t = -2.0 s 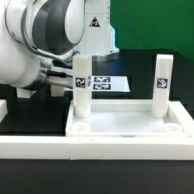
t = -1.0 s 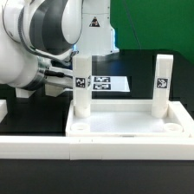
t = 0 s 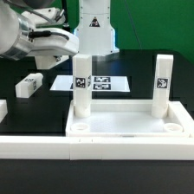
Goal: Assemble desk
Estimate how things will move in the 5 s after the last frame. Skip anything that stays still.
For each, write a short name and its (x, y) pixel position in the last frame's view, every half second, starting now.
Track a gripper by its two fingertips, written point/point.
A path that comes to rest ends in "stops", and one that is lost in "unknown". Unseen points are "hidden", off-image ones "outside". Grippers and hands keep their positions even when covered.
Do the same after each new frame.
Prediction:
white desk leg: (52, 59) (45, 58) (38, 57) (29, 52) (31, 57) (36, 62) (85, 65) (111, 67) (134, 68) (160, 72) (169, 79)
gripper: (46, 56)/(56, 55) (38, 55)/(49, 54) (32, 55)/(44, 53) (22, 47)/(36, 46) (24, 52)/(39, 51) (30, 59)/(46, 57) (73, 61)/(90, 60) (96, 63)/(114, 62) (125, 63)/(143, 62) (140, 64)/(158, 62) (159, 73)/(176, 72)

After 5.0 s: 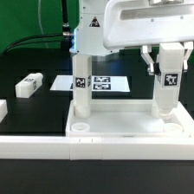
white desk leg: (169, 79) (177, 88) (179, 91) (177, 94) (175, 96) stops
gripper: (159, 73)/(176, 72) (168, 81)/(185, 79) (168, 85)/(186, 83) (166, 89)/(184, 87) (164, 90)/(182, 89) (157, 88)/(192, 86) (156, 70)/outside (154, 54)/outside (155, 61)/outside (151, 65)/(192, 62) (156, 72)/outside

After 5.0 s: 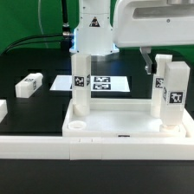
gripper: (156, 72)/outside (154, 73)/(192, 71) (164, 73)/(182, 72) (164, 72)/(183, 74) (168, 71)/(181, 75) (178, 72)/(187, 76) (168, 72)/outside (162, 75)/outside (160, 76)/outside (167, 77)/(186, 77) (169, 77)/(188, 78)

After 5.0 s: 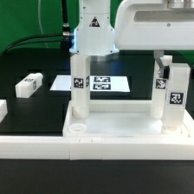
gripper: (169, 77)/(188, 78) (169, 77)/(186, 79) (175, 76)/(186, 80) (174, 75)/(188, 80) (165, 74)/outside (161, 76)/outside (166, 78)/outside (170, 79)/outside (172, 79)/(190, 78) (169, 79)/(187, 80) (169, 78)/(182, 82)

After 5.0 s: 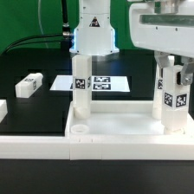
gripper: (169, 78)/(182, 82) (164, 75)/(190, 84) (158, 76)/outside (157, 77)/outside (157, 80)/outside (167, 79)/(184, 77) (166, 79)/(185, 78) (169, 79)/(187, 80) (168, 78)/(182, 81) (173, 78)/(182, 82) (164, 76)/outside

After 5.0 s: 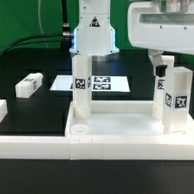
gripper: (164, 76)/outside (163, 78)/outside (157, 81)/outside (158, 82)/(192, 80) (166, 82)/(184, 81) (167, 81)/(186, 82) (172, 81)/(185, 84) (177, 80)/(186, 85) (169, 78)/outside (167, 79)/outside (162, 81)/outside

